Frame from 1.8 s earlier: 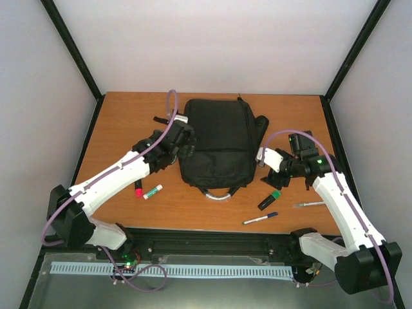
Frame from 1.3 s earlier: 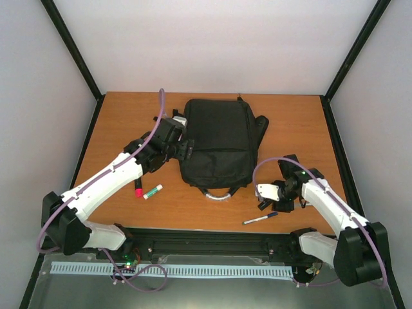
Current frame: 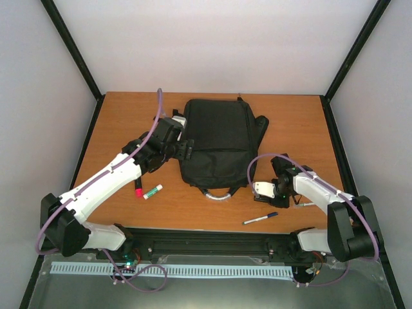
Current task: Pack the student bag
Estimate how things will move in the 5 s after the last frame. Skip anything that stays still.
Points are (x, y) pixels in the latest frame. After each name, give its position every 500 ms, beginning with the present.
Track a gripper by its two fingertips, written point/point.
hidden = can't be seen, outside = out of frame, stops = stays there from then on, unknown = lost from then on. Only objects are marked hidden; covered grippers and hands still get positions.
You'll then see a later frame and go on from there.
black backpack: (219, 144) (219, 144) (219, 144) (228, 143) (229, 142) (228, 141) (227, 140) stops
black highlighter with green cap: (265, 200) (262, 183) (258, 166) (252, 160) (247, 151) (242, 149) (237, 148) hidden hidden hidden hidden
robot's left gripper: (169, 140)/(191, 145) (164, 149)/(186, 149) (180, 168)/(196, 164) (209, 173)/(219, 172) (211, 174)/(221, 173) (210, 174)/(220, 173) (209, 175)/(218, 174) (209, 174)/(218, 174) (208, 174)/(217, 173) (205, 174)/(215, 174) (204, 173)/(215, 173)
robot's right gripper: (272, 204)/(272, 197) (270, 197)/(271, 191) (261, 174)/(265, 169) (253, 168)/(257, 164) (249, 161)/(253, 157) (234, 152)/(241, 147) (242, 159)/(244, 157) (238, 152)/(239, 152) (234, 146)/(237, 144) (248, 180)/(253, 170) (267, 219)/(267, 206)

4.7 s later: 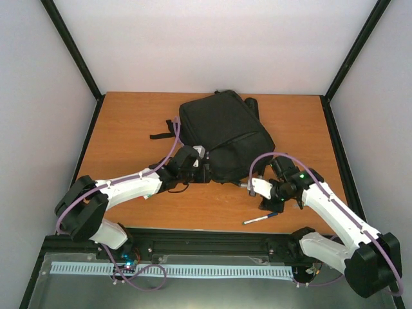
black backpack: (226, 137) (226, 137) (226, 137) (226, 137) (226, 137) (226, 137) (226, 137) (225, 138) (222, 141) (214, 148) (213, 149)
white pen with blue cap: (260, 218) (260, 218) (260, 218) (260, 217) (259, 206) (248, 178) (246, 160) (239, 147) hidden (218, 151) (217, 151)
robot's left gripper: (204, 173)/(214, 173) (204, 174)/(215, 174) (203, 174)/(215, 174) (203, 175)/(214, 175) (195, 158)/(210, 160) (191, 155)/(207, 157) (202, 166)/(213, 165) (212, 168)/(212, 168) (208, 171)/(208, 171) (192, 176)/(192, 176) (193, 178)/(193, 178)
robot's right gripper: (260, 208)/(262, 197) (270, 221)/(269, 209) (271, 219)/(270, 210) (271, 217)/(271, 212) (270, 207)/(270, 205) (261, 185)/(262, 183) (253, 168)/(254, 167) (243, 154)/(245, 154) (230, 153)/(236, 150) (238, 167)/(239, 164) (232, 170)/(232, 170)

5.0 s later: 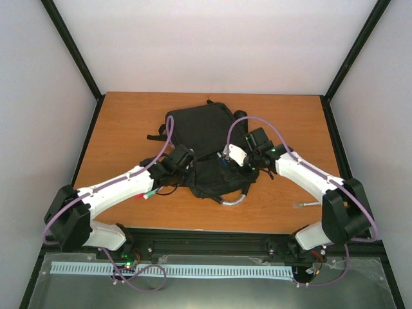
white pen with clear cap: (311, 204) (311, 204) (311, 204) (311, 204) (311, 204) (311, 204) (311, 204) (311, 203) (310, 199) (296, 183) (258, 176)
robot's right gripper: (231, 170)/(232, 170) (227, 168)/(227, 168) (219, 152)/(219, 151) (218, 153)/(222, 147) (255, 161)/(262, 151) (303, 199)/(312, 188) (322, 206)/(330, 193) (319, 208)/(323, 200) (319, 206)/(320, 205) (306, 192)/(307, 191) (268, 183)/(269, 181)

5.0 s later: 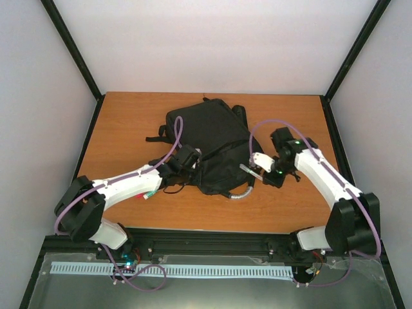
black backpack: (214, 147) (214, 147) (211, 147) (209, 148) (209, 148) (209, 149) (208, 149) (207, 150) (207, 150) (207, 150) (210, 151)
white pen with clear cap: (255, 175) (239, 160) hidden (223, 149) (223, 149) (222, 149) (220, 149) (218, 149) (216, 149) stops
robot's left gripper: (201, 177)/(201, 177) (199, 177)/(199, 177) (197, 178)/(197, 178) (196, 179)/(196, 179) (195, 179)/(195, 179) (194, 180)/(194, 180) (194, 180)/(194, 180) (192, 180)/(192, 180) stops
robot's right gripper: (265, 183)/(266, 181) (243, 164)/(245, 163) (226, 152)/(230, 150) (229, 157)/(237, 150) (230, 159)/(234, 155) (225, 153)/(226, 152) (218, 154)/(224, 150) (226, 153)/(227, 153) (221, 151)/(222, 150) (229, 150)/(232, 144) (228, 150)/(231, 142)

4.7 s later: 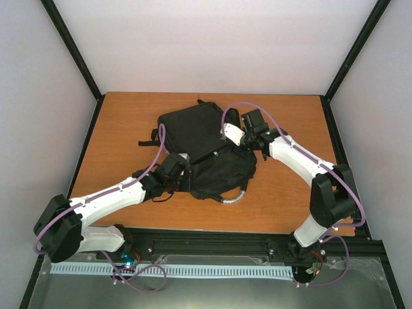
black backpack: (207, 151) (214, 152) (222, 152) (230, 151) (239, 149) stops
white pen with clear cap: (212, 150) (217, 151) (220, 152) hidden hidden hidden hidden hidden hidden hidden hidden
green and white glue stick: hidden hidden (153, 192) (153, 192) (153, 192) (153, 192) (153, 192) (153, 192) (155, 193) (160, 195) (164, 197)
robot's left gripper: (191, 181)/(191, 181) (191, 180)/(191, 180) (196, 174)/(196, 174) (200, 163)/(202, 163) (200, 165)/(200, 165) (161, 172)/(182, 173) (148, 187)/(172, 189) (151, 188)/(175, 189) (149, 189)/(172, 189) (156, 198)/(175, 197) (160, 200)/(171, 200)
robot's right gripper: (230, 150)/(235, 141) (231, 144)/(231, 143) (249, 159)/(249, 158) (237, 168)/(248, 146) (244, 146)/(257, 131) (233, 147)/(250, 128) (241, 160)/(254, 145) (240, 161)/(251, 145) (239, 163)/(249, 147) stops

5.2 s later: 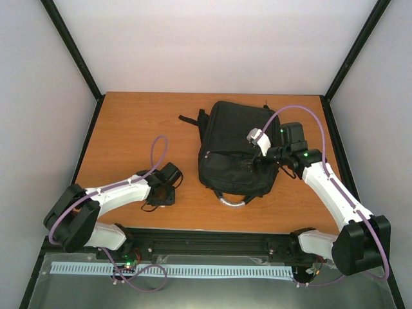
green and white glue stick: (164, 197) (171, 196) (217, 168) (233, 165) (234, 164) (241, 154) (240, 152) (237, 157) hidden hidden hidden
robot's left gripper: (162, 201)/(168, 200) (169, 198)/(173, 199) (216, 172)/(219, 173) (232, 170)/(235, 170) (233, 168)/(236, 168) (241, 154)/(244, 154) (231, 155)/(240, 155) (224, 172)/(231, 173) (237, 161)/(237, 161) (245, 149)/(247, 149) (230, 153)/(240, 155)
robot's right gripper: (238, 164)/(248, 148) (239, 165)/(249, 148) (248, 155)/(262, 140) (253, 155)/(264, 146) (250, 151)/(255, 147) (251, 146)/(251, 146) (251, 149)/(251, 148) stops

